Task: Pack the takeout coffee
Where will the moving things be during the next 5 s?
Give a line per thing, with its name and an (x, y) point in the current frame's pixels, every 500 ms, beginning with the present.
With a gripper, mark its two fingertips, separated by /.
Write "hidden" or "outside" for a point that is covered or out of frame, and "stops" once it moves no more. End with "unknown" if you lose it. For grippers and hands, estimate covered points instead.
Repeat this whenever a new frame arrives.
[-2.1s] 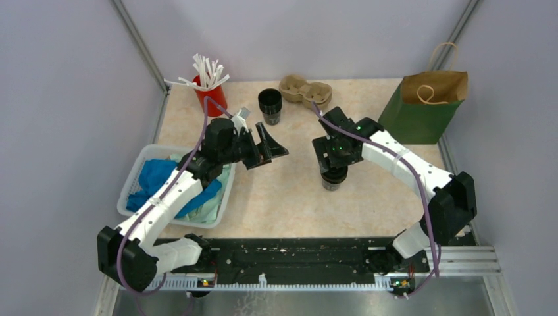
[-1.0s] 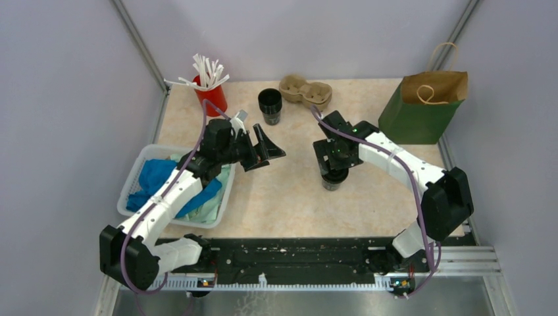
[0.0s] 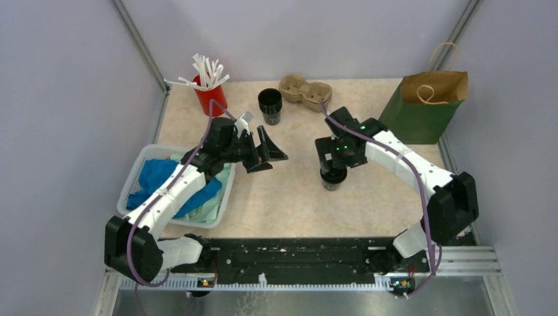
robot's left gripper: (272, 165)/(287, 157) (303, 171)/(310, 167) (315, 171)/(321, 167) (319, 170)/(323, 167) (319, 169)/(323, 167) (315, 171)/(323, 166) (315, 168)/(320, 164) (317, 167)/(321, 164) (314, 168)/(317, 166) (311, 171)/(314, 169) (309, 175)/(314, 173)
robot's right gripper: (325, 171)/(350, 166) (353, 167)/(363, 173) (348, 169)/(352, 173) (346, 169)/(350, 172) (346, 170)/(349, 173) (346, 170)/(349, 173) (346, 170)/(349, 173) (345, 171)/(348, 174) (341, 175)/(343, 177) stops

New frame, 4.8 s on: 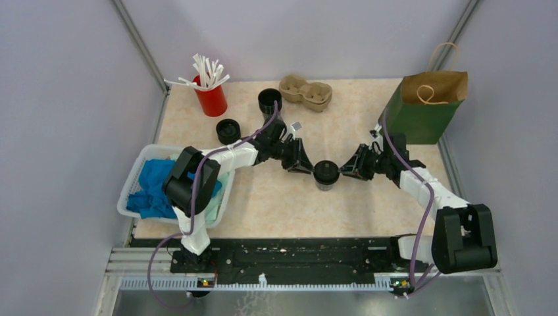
robot's left gripper: (310, 172)/(314, 171) (308, 173)/(315, 171) (309, 170)/(320, 165) (315, 174)/(327, 168) (321, 166)/(333, 161) (321, 163)/(335, 158) (298, 144)/(315, 141) (301, 168)/(314, 160) (310, 174)/(320, 168) (311, 180)/(317, 176) (312, 182)/(317, 179)
robot's right gripper: (339, 171)/(342, 173) (344, 169)/(349, 172) (343, 171)/(348, 175) (338, 175)/(343, 181) (333, 177)/(337, 184) (325, 179)/(330, 186) (317, 177)/(322, 183) (336, 169)/(345, 175) (334, 163)/(340, 169) (333, 163)/(339, 169) (334, 168)/(338, 172)

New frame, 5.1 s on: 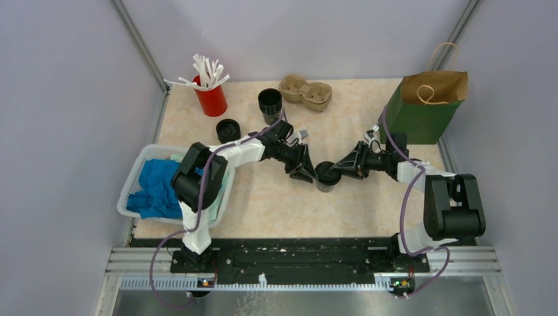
robot's left gripper: (312, 181)/(317, 179) (311, 182)/(316, 181) (309, 183)/(315, 182) (311, 176)/(318, 176) (302, 175)/(314, 174) (297, 171)/(314, 167) (304, 178)/(319, 174) (306, 183)/(316, 180) (304, 183)/(317, 179) (305, 174)/(322, 171) (309, 173)/(324, 169)
robot's right gripper: (335, 168)/(338, 172) (335, 171)/(337, 175) (333, 169)/(337, 172) (337, 166)/(340, 168) (334, 168)/(337, 170) (333, 171)/(338, 174) (332, 171)/(337, 174) (332, 173)/(335, 176) (332, 175)/(339, 184) stops

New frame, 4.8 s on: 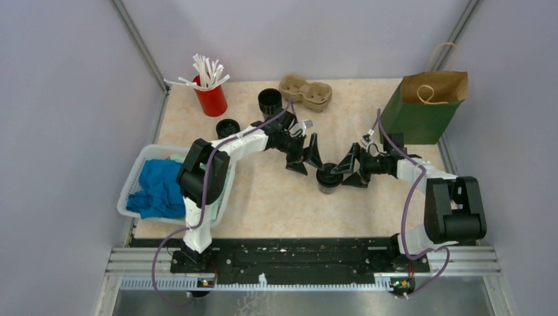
robot's right gripper: (332, 172)/(341, 182) (333, 175)/(339, 183) (332, 173)/(337, 182) (334, 172)/(344, 181) (330, 179)/(335, 186) (329, 172)/(337, 181) (328, 183)/(335, 191) (328, 188)/(330, 191) (328, 174)/(335, 180) (329, 174)/(332, 180) (331, 164)/(338, 172)

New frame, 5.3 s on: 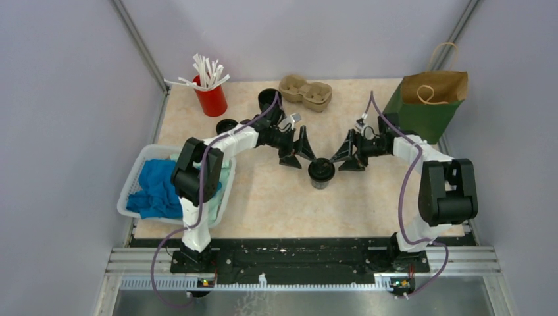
robot's left gripper: (302, 166)/(316, 160) (303, 176)/(313, 171) (297, 174)/(313, 170) (302, 179)/(313, 176) stops
robot's right gripper: (330, 161)/(338, 168) (327, 175)/(330, 180) (327, 168)/(337, 176) (326, 179)/(332, 185) (326, 177)/(333, 186) (326, 162)/(335, 170) (324, 165)/(329, 172) (327, 169)/(333, 175) (328, 169)/(332, 173) (328, 170)/(335, 176) (331, 176)/(337, 181)

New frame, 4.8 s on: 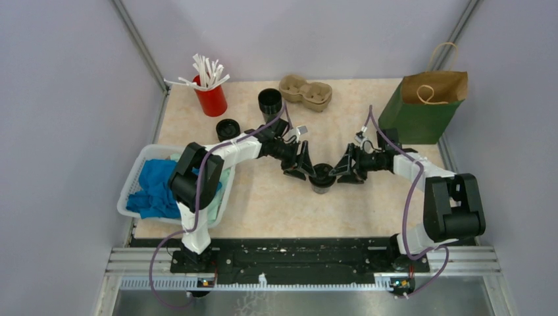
robot's left gripper: (305, 179)/(315, 176) (306, 178)/(316, 176) (305, 178)/(315, 176) (302, 179)/(312, 174) (298, 168)/(314, 164) (301, 169)/(312, 166) (301, 173)/(311, 169) (301, 172)/(310, 169) (300, 172)/(310, 169) (291, 164)/(308, 161) (281, 168)/(298, 168)
robot's right gripper: (330, 175)/(337, 180) (329, 174)/(334, 179) (329, 175)/(330, 181) (327, 171)/(329, 177) (326, 163)/(335, 170) (323, 159)/(328, 165) (324, 157)/(333, 165) (321, 170)/(325, 176) (321, 168)/(327, 175) (330, 162)/(345, 167) (341, 184)/(358, 188)

